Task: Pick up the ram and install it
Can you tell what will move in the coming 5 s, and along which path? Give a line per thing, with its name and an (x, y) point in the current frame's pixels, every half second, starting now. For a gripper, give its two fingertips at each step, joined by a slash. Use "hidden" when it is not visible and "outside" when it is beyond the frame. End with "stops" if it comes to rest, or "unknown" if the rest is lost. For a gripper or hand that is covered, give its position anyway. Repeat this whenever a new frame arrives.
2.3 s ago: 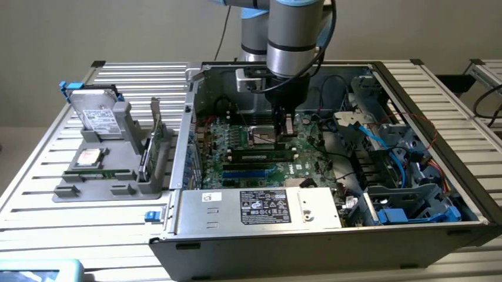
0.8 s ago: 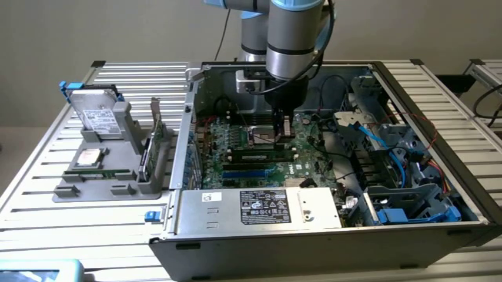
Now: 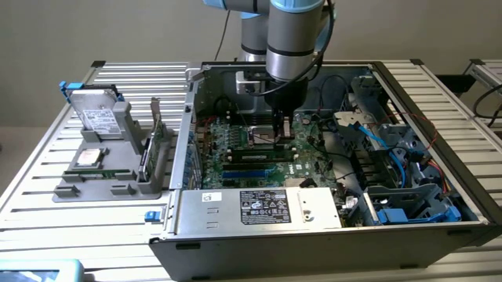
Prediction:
gripper: (278, 151)/(278, 151) (277, 151)/(277, 151) (277, 151)/(277, 152) (277, 152)/(277, 152) (275, 149)/(275, 150) (267, 150)/(267, 150) (258, 150)/(258, 150) (252, 150)/(252, 150) stops

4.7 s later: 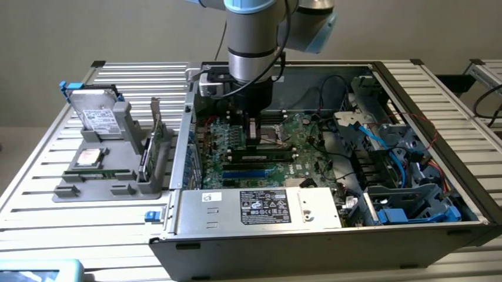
gripper: (250, 152)/(250, 152) (250, 153)/(250, 153) (250, 152)/(250, 152) (253, 149)/(253, 149) (256, 148)/(256, 148) (262, 147)/(262, 147) (266, 147)/(266, 147) stops

